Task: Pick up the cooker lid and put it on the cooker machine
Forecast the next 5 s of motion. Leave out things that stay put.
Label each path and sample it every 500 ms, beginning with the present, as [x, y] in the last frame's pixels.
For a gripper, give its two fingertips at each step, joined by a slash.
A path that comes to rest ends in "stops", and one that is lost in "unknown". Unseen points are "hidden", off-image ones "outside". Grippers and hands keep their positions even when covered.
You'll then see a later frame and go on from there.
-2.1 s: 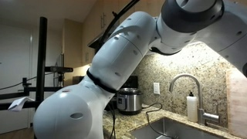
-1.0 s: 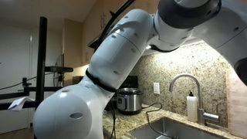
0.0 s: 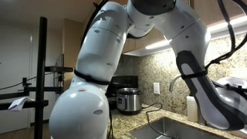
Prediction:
black cooker lid: hidden hidden hidden [228, 118] [225, 118] [223, 120] [213, 119] [187, 115] [160, 110] [149, 93] [142, 86]
gripper: outside outside outside [245, 105]/[244, 106] [237, 104]/[236, 105] [235, 107]/[234, 107] [217, 108]/[216, 108] [193, 106]/[193, 106] [163, 102]/[163, 103] [152, 87]/[152, 87] [146, 81]/[146, 82]

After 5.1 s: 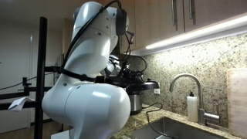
black cooker lid: [141, 85] [135, 83] [132, 84] [130, 85] [128, 86] stops
gripper: [145, 81]/[145, 81] [138, 78]/[138, 79] [138, 80]/[138, 81] [137, 81]/[137, 82] [131, 82]/[131, 82] stops

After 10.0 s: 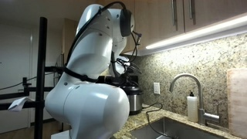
gripper: [132, 84]/[132, 84] [134, 85]/[134, 85] [134, 85]/[134, 85] [135, 85]/[135, 85] [135, 85]/[135, 85] [135, 85]/[135, 85] [135, 85]/[135, 85] [135, 85]/[135, 86] [137, 84]/[135, 86] [140, 82]/[135, 88] [140, 82]/[134, 88]

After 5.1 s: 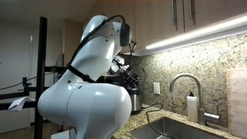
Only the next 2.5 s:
gripper: [140, 82]/[133, 88] [133, 81]/[127, 88] [133, 76]/[126, 82] [137, 76]/[128, 81] [137, 69]/[127, 74] [150, 63]/[137, 67]

